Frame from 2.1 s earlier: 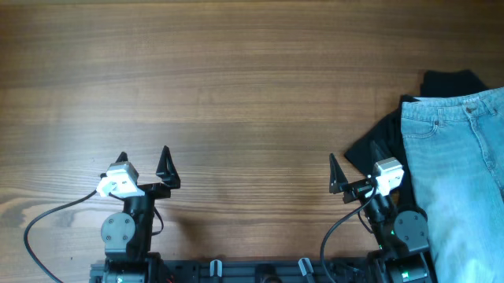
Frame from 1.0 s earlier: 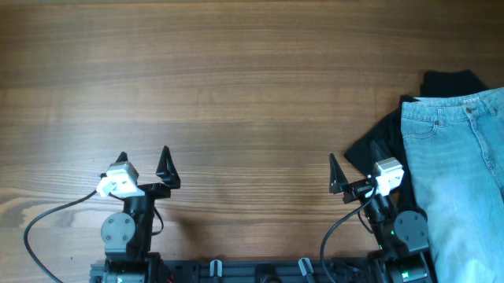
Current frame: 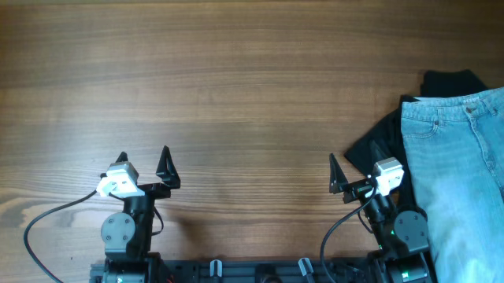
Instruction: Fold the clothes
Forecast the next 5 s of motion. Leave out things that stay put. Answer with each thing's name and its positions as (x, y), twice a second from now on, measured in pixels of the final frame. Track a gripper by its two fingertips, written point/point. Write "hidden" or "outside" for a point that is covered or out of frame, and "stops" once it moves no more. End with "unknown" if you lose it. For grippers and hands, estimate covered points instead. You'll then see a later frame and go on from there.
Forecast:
light blue denim shorts: (468, 187) (468, 187) (468, 187) (468, 187) (468, 187) (468, 187) (468, 187) (469, 186) (449, 148) (282, 123) (282, 123)
robot's left gripper: (126, 153)/(165, 148) (126, 153)/(165, 148) (152, 149)/(189, 156) (139, 126)/(181, 129) (149, 107)/(187, 99) (151, 106)/(189, 98) (151, 107)/(189, 99) (151, 107)/(189, 99) (143, 104)/(182, 94) (60, 107)/(104, 84) (184, 90)/(210, 86)
robot's right gripper: (328, 158)/(369, 146) (328, 158)/(369, 146) (325, 159)/(362, 146) (314, 134)/(352, 122) (328, 88)/(362, 96) (400, 84)/(419, 102) (401, 104)/(415, 116) (417, 107)/(417, 108) (415, 27)/(416, 28) (204, 90)/(235, 80) (319, 74)/(354, 77)

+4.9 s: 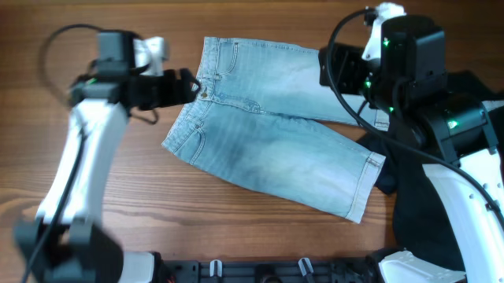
light blue denim shorts: (282, 123) (282, 123) (249, 124) (212, 123) (197, 123) stops
robot's left gripper: (170, 91)/(199, 86) (199, 106)/(209, 103) (167, 118)/(167, 118) (114, 133)/(116, 130) (126, 149)/(131, 144) (136, 175)/(141, 169) (103, 166)/(125, 141) (74, 206)/(80, 184) (91, 180)/(95, 167) (92, 184)/(96, 176) (94, 181)/(94, 181)
robot's right gripper: (316, 66)/(351, 69) (323, 79)/(358, 83) (325, 85)/(362, 90) (297, 113)/(323, 113) (296, 131)/(304, 131) (312, 121)/(322, 122) (313, 110)/(335, 112) (299, 142)/(320, 144) (290, 141)/(313, 145) (289, 149)/(313, 154) (289, 175)/(309, 177)

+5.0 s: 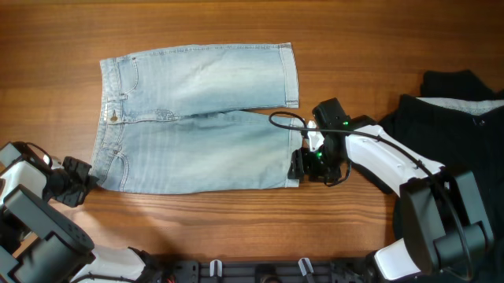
light blue denim shorts: (197, 119) (197, 120) (202, 123) (199, 130) (191, 133) (189, 130) (189, 130) (190, 129) (191, 129) stops
robot's left gripper: (94, 181)/(94, 181) (94, 181)/(94, 181) (100, 189)/(100, 188) (68, 186)/(68, 186) (68, 162)/(68, 162) (79, 136)/(80, 134) (70, 135)/(79, 124) (94, 138)/(95, 136) (125, 152)/(125, 152) (136, 149)/(136, 149) (148, 145)/(148, 144)
robot's right gripper: (289, 175)/(309, 177) (287, 179)/(295, 179) (303, 181)/(304, 181) (311, 143)/(312, 143) (295, 113)/(295, 113) (282, 91)/(283, 91) (270, 90)/(299, 92) (294, 102)/(297, 102) (256, 62)/(257, 62) (278, 105)/(278, 105) (210, 79)/(210, 79)

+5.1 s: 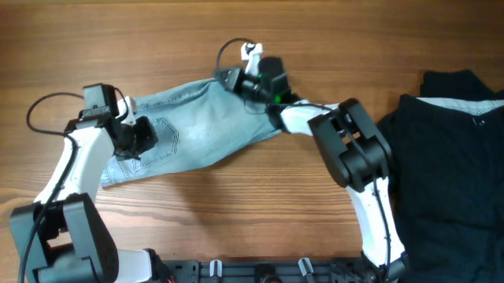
light blue denim shorts: (192, 125) (192, 125) (186, 122) (188, 123) (224, 121) (231, 121) (231, 121) (236, 120) (209, 126) (199, 128) (219, 125)
robot's left gripper: (151, 141)/(154, 139) (166, 106)/(166, 106) (142, 108)/(145, 106) (144, 136)/(147, 133) (135, 132)/(135, 132) (116, 153)/(142, 136) (109, 160)/(130, 136) (141, 139)/(150, 131) (123, 143)/(123, 143) (161, 95)/(162, 95) (237, 105)/(239, 104)
robot's right gripper: (217, 66)/(217, 66) (276, 87)/(278, 87) (284, 105)/(301, 104) (289, 115)/(290, 115) (332, 116)/(333, 116) (330, 119)/(340, 121) (307, 110)/(320, 110) (288, 121)/(301, 121) (306, 115)/(317, 117) (324, 103)/(337, 107) (324, 105)/(333, 106)

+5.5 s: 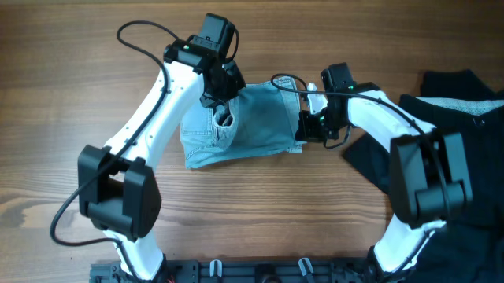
light blue denim shorts: (239, 122) (242, 119) (247, 118) (247, 119) (247, 119) (246, 117) (255, 111) (276, 103) (293, 98) (304, 91) (303, 97)
robot's left gripper: (232, 93)/(234, 93) (250, 85)/(251, 84) (258, 99)/(275, 91) (199, 89)/(223, 81) (198, 88)/(223, 81) (197, 89)/(223, 82) (198, 88)/(223, 81) (197, 88)/(223, 81) (197, 88)/(223, 81) (197, 87)/(223, 80) (200, 85)/(222, 79)
robot's right gripper: (297, 136)/(298, 136) (296, 137)/(297, 137) (291, 137)/(298, 138) (285, 134)/(294, 135) (289, 117)/(301, 119) (267, 119)/(278, 120) (275, 91)/(276, 91) (316, 110)/(318, 110) (301, 86)/(302, 85) (334, 107)/(343, 107) (325, 106)/(328, 106)

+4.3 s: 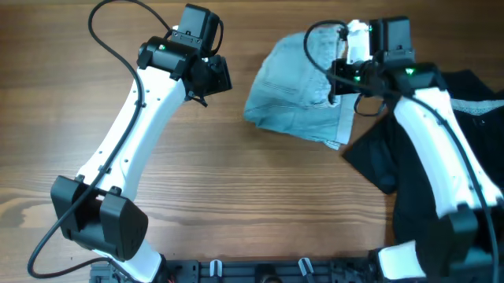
light blue denim shorts: (304, 89) (303, 95) (302, 99) (302, 102) (302, 104) (302, 103) (296, 104) (295, 104) (276, 96) (212, 72) (149, 63)
robot's left gripper: (197, 87)/(223, 80) (196, 88)/(224, 80) (211, 84)/(230, 82) (272, 111)/(273, 111) (209, 72)/(214, 70) (270, 113)/(271, 112) (235, 82)/(242, 79) (240, 119)/(264, 107) (275, 131)/(294, 115) (243, 115)/(244, 114) (118, 77)/(118, 76)
robot's right gripper: (328, 78)/(331, 78) (339, 111)/(358, 114) (331, 131)/(332, 132) (334, 132)/(336, 132) (324, 127)/(330, 128) (354, 91)/(360, 93) (340, 123)/(344, 124) (332, 116)/(336, 117) (329, 118)/(333, 119) (334, 120)/(338, 121) (339, 112)/(343, 113)

